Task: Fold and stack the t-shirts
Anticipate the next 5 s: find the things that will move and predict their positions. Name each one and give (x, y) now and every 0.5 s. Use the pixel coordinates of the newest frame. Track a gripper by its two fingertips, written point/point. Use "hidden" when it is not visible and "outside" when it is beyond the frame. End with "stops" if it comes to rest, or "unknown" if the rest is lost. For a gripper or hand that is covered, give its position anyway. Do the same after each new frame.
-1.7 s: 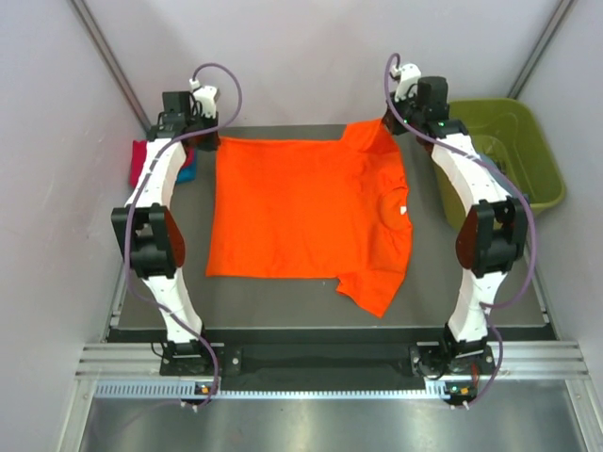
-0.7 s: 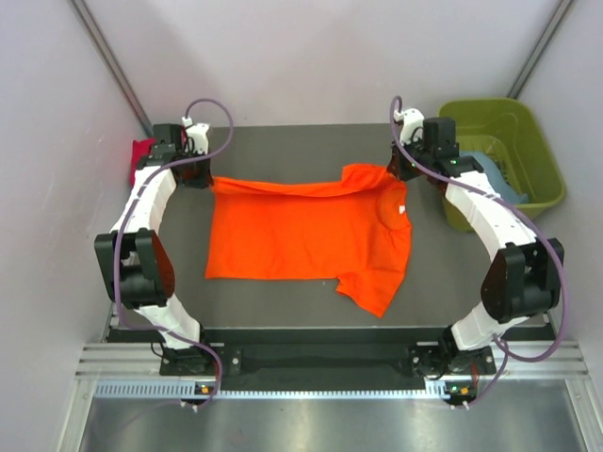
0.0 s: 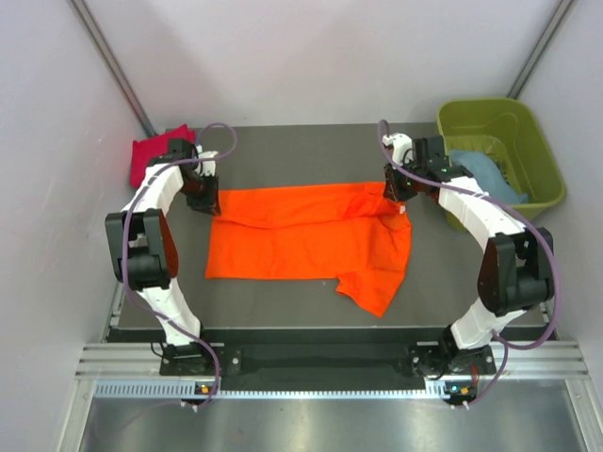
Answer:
orange t-shirt: (317, 236) (317, 236) (317, 236) (317, 236) (317, 234) (317, 234) (317, 234) (317, 234) (314, 224) (314, 219) (314, 219)
robot's left gripper: (216, 213)/(220, 213) (213, 172)/(222, 172) (227, 203)/(237, 200) (229, 200)/(238, 197) (227, 188)/(236, 185) (209, 183)/(221, 181) (214, 191)/(223, 190) (221, 196)/(221, 196) (221, 184)/(221, 184) (228, 175)/(228, 175) (226, 173)/(226, 173)
robot's right gripper: (385, 195)/(387, 194) (382, 173)/(385, 171) (372, 191)/(375, 190) (367, 200)/(379, 200) (360, 179)/(372, 181) (359, 178)/(371, 181) (358, 178)/(371, 181) (358, 178)/(371, 181) (360, 172)/(372, 175) (363, 163)/(375, 165) (366, 153)/(380, 154)

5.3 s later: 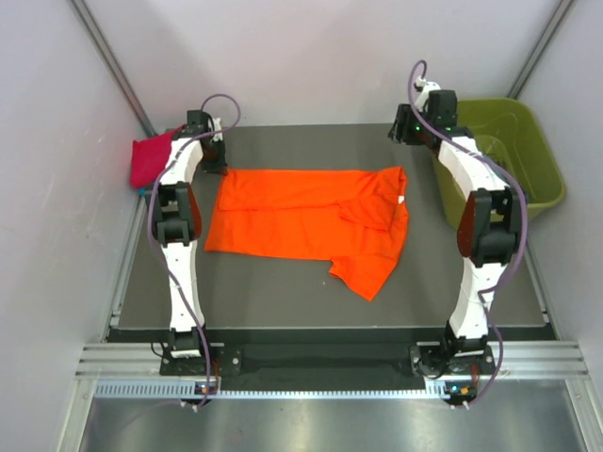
orange t-shirt: (314, 219) (314, 219) (314, 219) (314, 216) (312, 216) (311, 216) (311, 216) (311, 216) (310, 214) (307, 207) (305, 205)
robot's left gripper: (226, 174)/(226, 174) (226, 176)/(226, 176) (225, 178)/(225, 178) (222, 169)/(222, 169) (222, 169)/(222, 169) (222, 168)/(222, 168) (222, 168)/(222, 168) (223, 169)/(223, 169) (221, 169)/(221, 169) (218, 160)/(218, 160) (207, 158)/(217, 158)
robot's right gripper: (390, 136)/(405, 137) (394, 172)/(406, 173) (396, 183)/(396, 183) (396, 165)/(396, 165) (390, 174)/(390, 174) (383, 181)/(390, 182) (393, 164)/(404, 166) (395, 173)/(395, 173) (396, 164)/(396, 164) (394, 155)/(394, 155) (385, 154)/(400, 159)

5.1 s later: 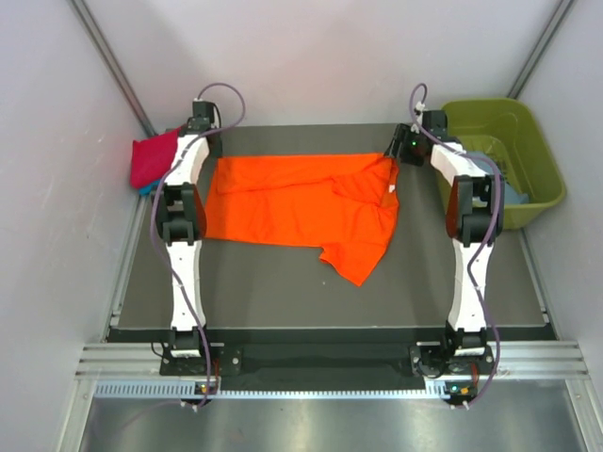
robot's left gripper: (204, 157)/(215, 157) (219, 173)/(227, 171) (221, 186)/(226, 183) (226, 191)/(231, 187) (214, 189)/(219, 186) (218, 190)/(221, 188) (218, 192)/(222, 190) (219, 193)/(223, 191) (219, 193)/(219, 193) (210, 193)/(210, 193) (203, 191)/(206, 190)
robot's right gripper: (386, 156)/(402, 160) (385, 164)/(398, 169) (366, 192)/(375, 196) (367, 202)/(378, 205) (371, 203)/(383, 205) (373, 211)/(385, 213) stops

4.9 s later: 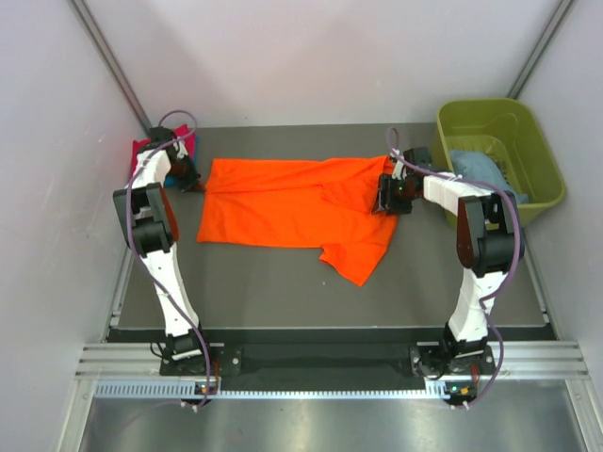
orange t-shirt: (303, 207) (304, 207) (304, 207) (304, 207) (304, 207) (304, 207) (304, 207) (303, 206) (303, 204) (304, 198) (304, 191)
robot's left gripper: (205, 190)/(205, 190) (200, 183)/(209, 177) (197, 198)/(205, 193) (195, 192)/(202, 187) (193, 191)/(201, 186) (189, 197)/(198, 192) (185, 228)/(194, 222) (190, 242)/(199, 236) (195, 245)/(203, 239) (203, 239)/(203, 239) (200, 209)/(200, 209)
robot's right gripper: (375, 212)/(388, 214) (379, 209)/(393, 209) (356, 244)/(363, 234) (355, 283)/(358, 269) (357, 288)/(359, 275) (359, 279)/(359, 278) (361, 267)/(361, 267) (360, 264)/(360, 264) (360, 264)/(360, 264) (361, 261)/(361, 261) (376, 209)/(376, 209)

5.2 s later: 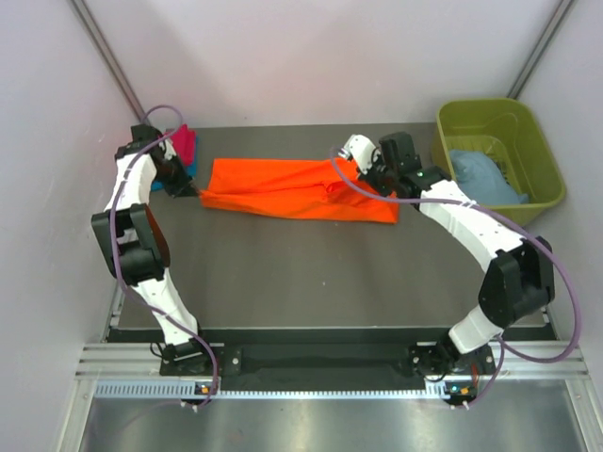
robot's left gripper: (200, 194)/(200, 194) (209, 181)/(209, 181) (214, 174)/(214, 174) (199, 176)/(215, 168) (201, 191)/(219, 183) (213, 194)/(215, 193) (224, 208)/(224, 208) (232, 223)/(232, 223) (217, 220)/(219, 219) (215, 229)/(225, 225) (221, 233)/(221, 233)
robot's right gripper: (376, 181)/(376, 181) (375, 171)/(375, 171) (371, 153)/(371, 153) (370, 156)/(381, 145) (365, 171)/(381, 166) (374, 193)/(388, 192) (379, 183)/(379, 183) (383, 183)/(383, 183) (390, 193)/(403, 193) (393, 211)/(407, 210) (407, 207)/(407, 207)

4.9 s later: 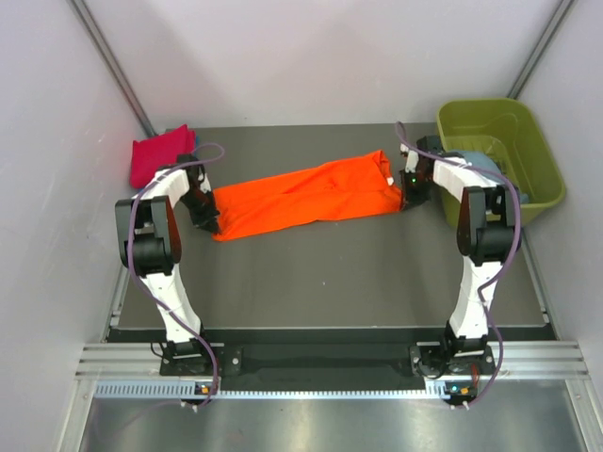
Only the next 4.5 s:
robot's left gripper: (220, 233)/(220, 233) (233, 242)/(233, 242) (233, 236)/(243, 233) (216, 196)/(226, 194) (217, 205)/(226, 203) (219, 204)/(229, 202) (225, 210)/(225, 210) (225, 217)/(225, 217) (232, 223)/(232, 223) (245, 241)/(245, 241)
robot's right gripper: (403, 209)/(403, 209) (412, 190)/(412, 190) (406, 179)/(418, 179) (399, 185)/(416, 187) (397, 192)/(414, 195) (397, 197)/(414, 199) (396, 196)/(412, 198) (401, 186)/(403, 186) (396, 167)/(396, 167) (385, 148)/(385, 148)

